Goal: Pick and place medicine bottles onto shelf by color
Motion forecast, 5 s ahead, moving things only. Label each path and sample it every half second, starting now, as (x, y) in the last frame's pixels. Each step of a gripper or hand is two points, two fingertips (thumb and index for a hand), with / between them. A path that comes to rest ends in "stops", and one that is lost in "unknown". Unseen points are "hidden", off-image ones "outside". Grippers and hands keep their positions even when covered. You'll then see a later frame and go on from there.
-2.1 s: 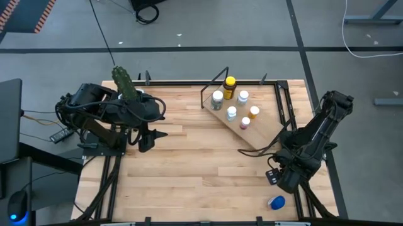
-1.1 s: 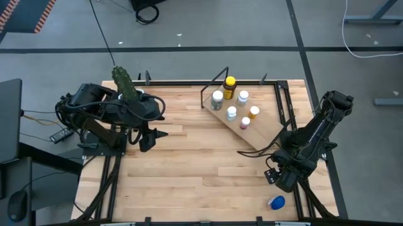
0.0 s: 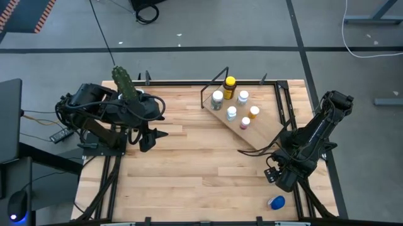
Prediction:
robot's right gripper: (275, 175)/(286, 171) (273, 174)/(284, 171) (274, 174)/(285, 171) (274, 172)/(286, 169) (275, 173)/(285, 170) (273, 179)/(284, 176) (276, 181)/(288, 177) (276, 182)/(287, 179) (278, 183)/(285, 180) (278, 181)/(285, 177) (259, 147)/(266, 144)

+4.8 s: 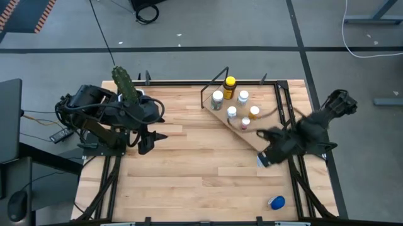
white bottle with light blue label: (262, 160) hidden (266, 124) stops
robot's right gripper: (268, 162)/(275, 159) (257, 128)/(263, 125) (264, 127)/(270, 122) (270, 127)/(276, 122) (267, 125)/(273, 119) (269, 127)/(277, 120) (258, 128)/(267, 123) (253, 162)/(264, 160) (263, 195)/(276, 193) (272, 203)/(285, 199) (279, 209)/(279, 194)

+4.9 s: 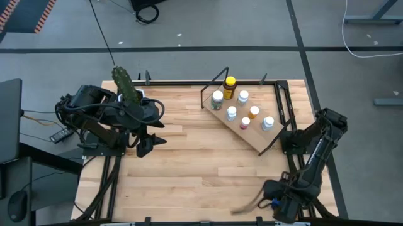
robot's right gripper: (279, 208)/(282, 194) (284, 211)/(279, 196) (283, 210)/(279, 195) (281, 213)/(276, 198) (281, 207)/(277, 193) (268, 196)/(267, 186) (251, 153)/(255, 145) (257, 142)/(262, 135) (257, 140)/(262, 134) stops

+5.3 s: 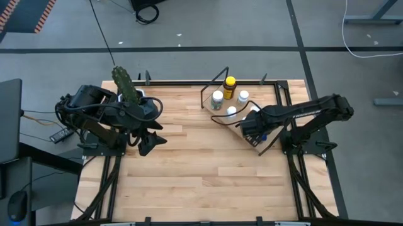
robot's left gripper: (162, 129)/(166, 142) (169, 113)/(175, 126) (146, 108)/(146, 109) (148, 118)/(148, 118) (150, 117)/(150, 117) (149, 116)/(149, 116) (151, 119)/(151, 119) (155, 124)/(155, 124) (160, 129)/(160, 129) stops
robot's right gripper: (257, 135)/(265, 126) (249, 127)/(257, 118) (264, 114)/(265, 112) (270, 110)/(270, 110) (268, 115)/(268, 115) (264, 117)/(264, 117) (260, 117)/(260, 117) (263, 118)/(263, 118) (258, 121)/(257, 120) stops

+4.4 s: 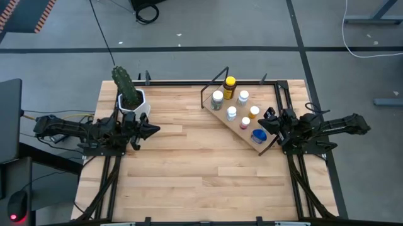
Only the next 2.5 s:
human hand: outside outside outside outside (0, 197)/(9, 187) (0, 207)/(12, 193)

